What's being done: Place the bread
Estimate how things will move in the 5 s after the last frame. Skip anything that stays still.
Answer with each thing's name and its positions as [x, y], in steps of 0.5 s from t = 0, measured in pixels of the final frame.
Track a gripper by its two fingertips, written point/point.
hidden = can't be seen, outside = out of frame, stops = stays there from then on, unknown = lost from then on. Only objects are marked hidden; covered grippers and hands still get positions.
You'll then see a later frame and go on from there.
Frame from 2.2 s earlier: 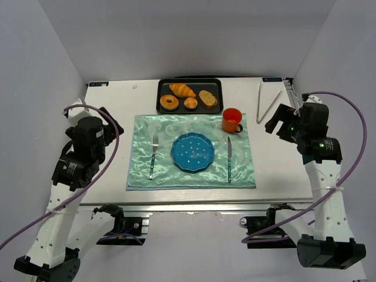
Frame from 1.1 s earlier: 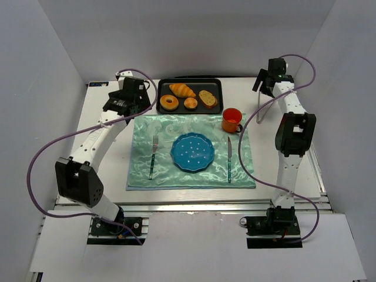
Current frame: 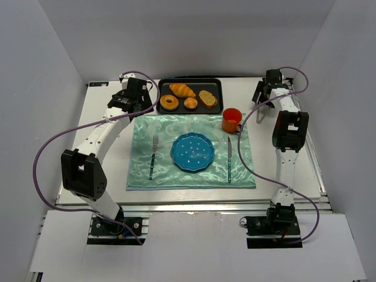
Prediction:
metal tongs: [267, 102] [267, 97] [246, 91] [221, 88] [205, 98] [202, 107] [199, 111] [202, 118] [210, 150] [206, 155] [202, 139]
small round bun: [190, 103] [190, 103] [190, 103] [190, 103] [190, 103] [190, 103] [189, 102] [189, 108] [190, 140] [189, 153] [190, 154]
robot's left gripper: [126, 114]/[145, 109] [125, 116]/[144, 111] [123, 111]/[142, 105] [122, 114]/[142, 108] [119, 117]/[140, 111] [119, 119]/[139, 113] [118, 120]/[138, 114] [116, 119]/[137, 114] [117, 124]/[138, 118] stops
robot's right gripper: [258, 102]/[272, 107] [264, 102]/[269, 104] [265, 63]/[272, 65] [215, 91]/[222, 93] [202, 101]/[210, 102] [198, 110]/[208, 110] [199, 116]/[203, 116] [200, 110]/[204, 111] [208, 149]/[211, 149] [201, 163]/[211, 162] [199, 147]/[210, 145]

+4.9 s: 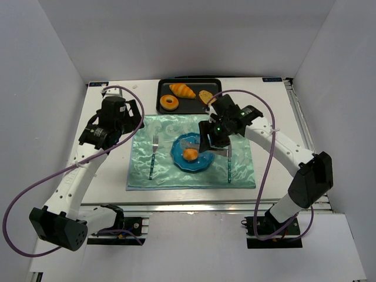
metal tongs: [204, 146] [192, 116] [192, 104] [189, 103] [189, 104] [189, 97] [213, 120] [226, 144] [225, 148] [223, 149] [223, 140]
golden bagel: [169, 102] [169, 102] [169, 102] [169, 102] [169, 100] [167, 90] [186, 112] [203, 138] [202, 143] [199, 146] [201, 147]
robot's right gripper: [200, 151]/[211, 149] [188, 120]/[199, 119] [190, 105]/[198, 106] [185, 106]/[193, 106] [188, 109]/[188, 109] [187, 97]/[188, 98] [212, 129]/[214, 129] [223, 146]/[225, 146] [222, 151]/[224, 151] [218, 153]/[224, 152] [216, 145]/[228, 143]

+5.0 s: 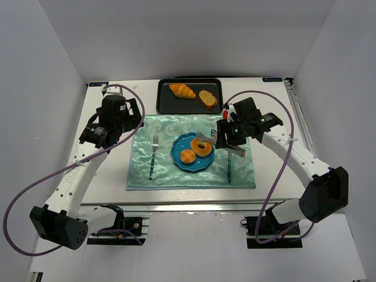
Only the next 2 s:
metal tongs: [222, 144] [238, 108] [267, 92] [267, 101] [268, 101]
robot's left gripper: [118, 124]/[139, 119] [120, 125]/[140, 120] [123, 123]/[143, 118] [126, 125]/[145, 120] [114, 123]/[134, 116]
robot's right gripper: [216, 147]/[227, 145] [236, 97]/[248, 98] [262, 94]/[272, 96] [259, 100]/[273, 105] [273, 84]/[291, 92]

